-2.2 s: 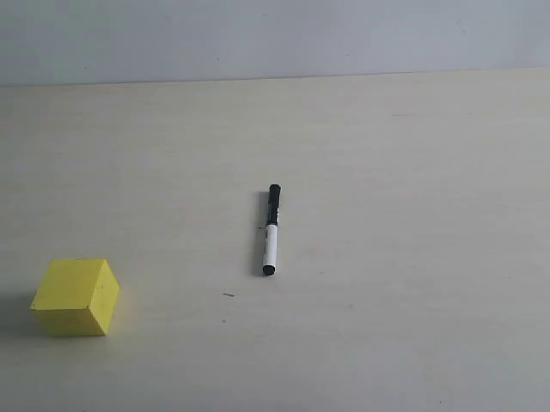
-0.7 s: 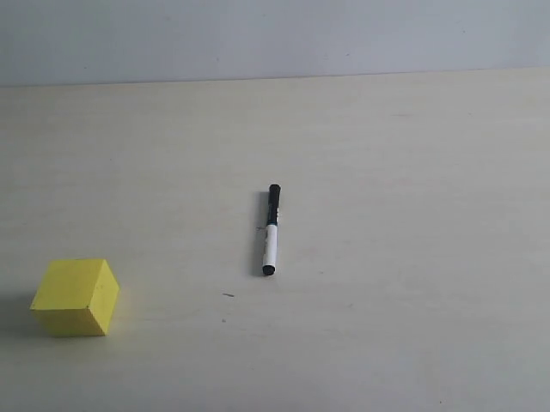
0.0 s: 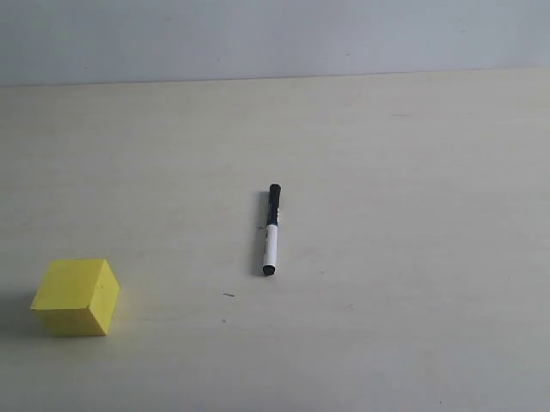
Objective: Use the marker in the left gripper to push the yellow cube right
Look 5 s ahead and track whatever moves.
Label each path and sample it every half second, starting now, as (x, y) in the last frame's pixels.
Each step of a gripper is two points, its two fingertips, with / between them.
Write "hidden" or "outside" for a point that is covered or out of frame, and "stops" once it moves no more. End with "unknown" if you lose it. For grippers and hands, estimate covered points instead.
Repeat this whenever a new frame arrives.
black and white marker: (272, 229) (272, 229) (272, 229) (272, 229) (272, 229) (272, 229) (272, 229) (272, 229) (272, 229) (202, 202) (115, 168)
robot's left gripper: outside outside (259, 153)/(259, 153) (280, 187)/(288, 188) (249, 229)/(298, 236) (246, 246)/(287, 251) (249, 244)/(290, 248) (249, 244)/(290, 248) (250, 247)/(289, 252) (276, 211)/(292, 215) (195, 74)/(206, 90)

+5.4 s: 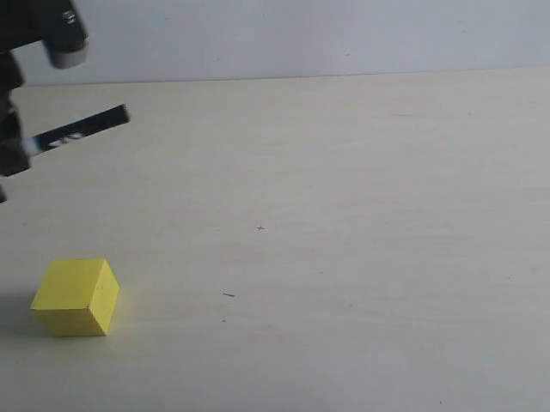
black and white marker: (45, 141) (17, 224) (12, 254) (13, 271) (13, 284) (13, 284) (18, 290) (35, 300) (52, 301) (39, 299) (96, 300)
yellow cube: (76, 297) (76, 297) (76, 297) (76, 297) (81, 297) (107, 298) (129, 300) (146, 303) (161, 304) (171, 304) (198, 305)
robot's left gripper: (6, 148)/(12, 168) outside outside outside outside outside outside outside (44, 299)/(36, 318) (9, 297)/(2, 314) (76, 297)/(68, 315)

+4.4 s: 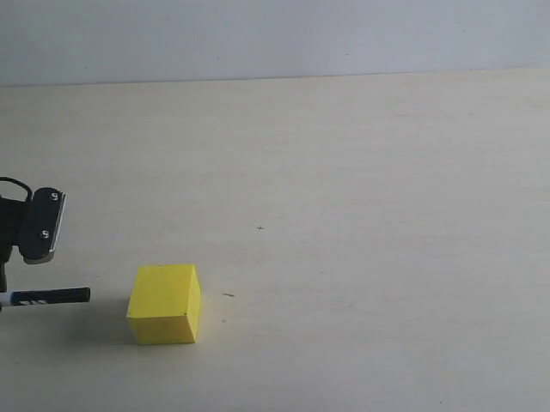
black and white marker: (24, 299) (98, 300) (87, 303) (85, 308) (124, 301) (93, 302) (95, 301) (135, 299) (122, 298) (147, 298) (177, 298)
yellow cube: (164, 304) (198, 305) (198, 305) (216, 306) (241, 303) (250, 301) (250, 301) (250, 301) (266, 303) (279, 302) (296, 301)
robot's left gripper: outside (80, 297)/(72, 315) (29, 303)/(22, 321) (94, 309)/(86, 328) (119, 304)/(115, 322) (75, 304)/(70, 323) (75, 303)/(70, 321) (118, 299)/(112, 319) (103, 298)/(97, 317) (139, 310)/(134, 329) (169, 297)/(165, 315)

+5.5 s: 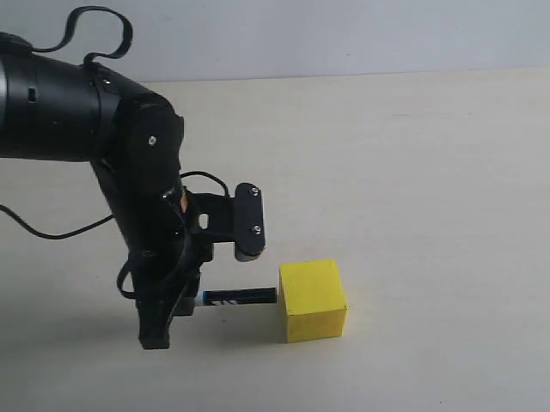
black and white marker: (206, 298) (195, 297) (239, 299) (252, 291) (285, 291) (278, 281) (337, 288) (370, 312) (362, 315) (342, 298) (360, 289)
yellow cube: (312, 300) (334, 298) (359, 298) (376, 299) (390, 300) (414, 305) (452, 310) (468, 313) (472, 314) stops
robot's left gripper: (186, 300)/(183, 319) (184, 299)/(180, 317) (215, 292)/(213, 310) (234, 294)/(232, 312) (257, 283)/(256, 300) (267, 282)/(266, 299) (331, 288)/(330, 307) (324, 299)/(322, 317) (344, 315)/(343, 334) (313, 298)/(313, 317) (345, 285)/(347, 304)

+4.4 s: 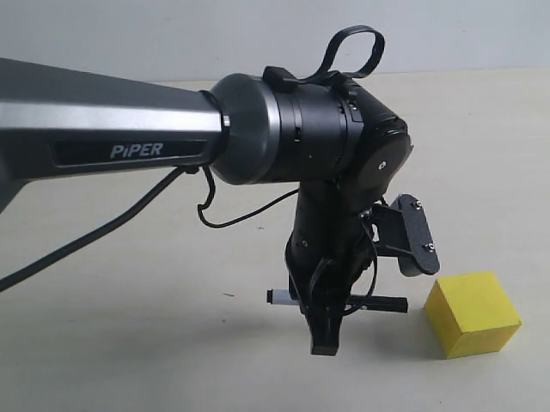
black and white marker: (337, 300) (362, 288) (355, 291) (303, 255) (251, 218) (226, 204) (241, 222) (256, 240) stops
robot's left gripper: (315, 298)/(315, 317) (336, 286)/(337, 304) (335, 287)/(336, 306) (258, 236)/(265, 251) (202, 217)/(218, 221) (240, 244)/(257, 241) (254, 260)/(269, 257) (253, 262)/(269, 259) (253, 262)/(269, 259) (244, 263)/(282, 256) (241, 259)/(280, 252)

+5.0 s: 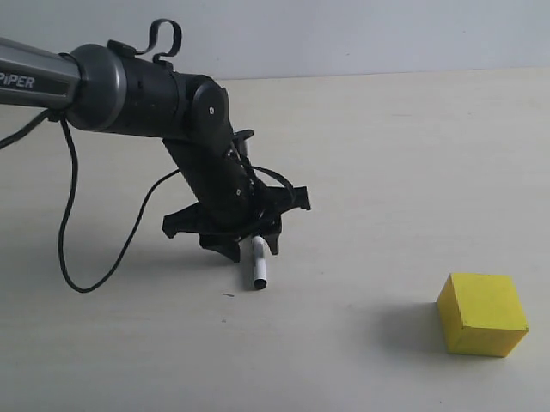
robot's left gripper: (241, 259)/(280, 252) (258, 148)/(259, 148) (198, 158)/(199, 158) (187, 144)/(188, 145) (143, 137)/(144, 136) outside outside outside outside stops

